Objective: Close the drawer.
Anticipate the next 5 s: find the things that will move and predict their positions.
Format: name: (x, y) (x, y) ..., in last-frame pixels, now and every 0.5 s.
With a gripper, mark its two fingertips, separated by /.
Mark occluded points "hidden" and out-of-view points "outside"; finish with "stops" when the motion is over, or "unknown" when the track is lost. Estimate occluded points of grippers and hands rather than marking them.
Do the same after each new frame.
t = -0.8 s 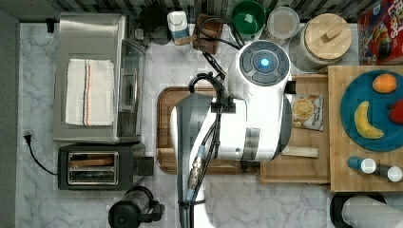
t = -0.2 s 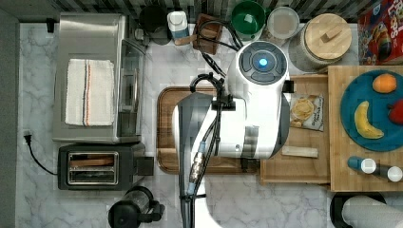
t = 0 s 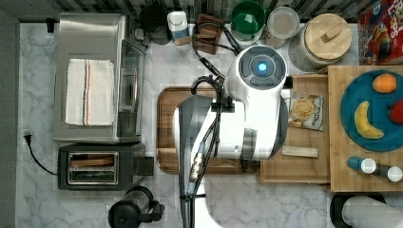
wooden drawer with black handle: (295, 129) (295, 129) (295, 129) (295, 129) (295, 129) (299, 129) (307, 129) (325, 129) (345, 129) (361, 129) (361, 129)
bag of potato chips: (296, 111) (296, 111) (296, 111) (296, 111) (296, 111) (300, 111) (309, 111) hidden hidden hidden hidden
pale wooden block: (300, 152) (300, 152) (300, 152) (300, 152) (300, 152) (304, 152) (312, 152) hidden hidden hidden hidden
gripper: (240, 105)/(228, 97) (241, 112)/(212, 104) (220, 116)/(207, 116) (217, 117)/(212, 117) (225, 125)/(220, 125) (240, 120)/(235, 121) (255, 121)/(250, 122) (272, 121)/(268, 122) (297, 120)/(293, 120) (310, 120)/(305, 121) (310, 120)/(305, 121)

